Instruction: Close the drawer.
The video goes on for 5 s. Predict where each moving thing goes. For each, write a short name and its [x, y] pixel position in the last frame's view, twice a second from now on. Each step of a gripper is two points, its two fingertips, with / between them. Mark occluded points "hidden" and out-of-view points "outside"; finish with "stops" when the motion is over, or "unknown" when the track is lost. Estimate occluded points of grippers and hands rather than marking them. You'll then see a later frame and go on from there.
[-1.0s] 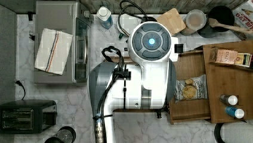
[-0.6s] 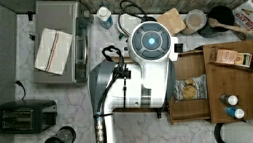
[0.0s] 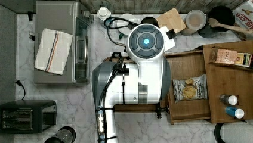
wooden drawer with black handle: [188, 86] [188, 86] [188, 86] [188, 86] [188, 86] [192, 86] [198, 85] [209, 84] [220, 83] [225, 82] [225, 82]
bag of potato chips: [190, 88] [190, 88] [190, 88] [190, 88] [190, 88] [194, 88] [200, 87] hidden hidden hidden hidden
gripper: [144, 56]/[140, 54] [140, 58]/[136, 58] [136, 75]/[133, 75] [136, 77]/[133, 78] [146, 85]/[143, 86] [158, 86]/[155, 87] [163, 86]/[160, 86] [172, 82]/[169, 83] [187, 80]/[184, 81] [192, 83]/[188, 84] [193, 84]/[190, 84]

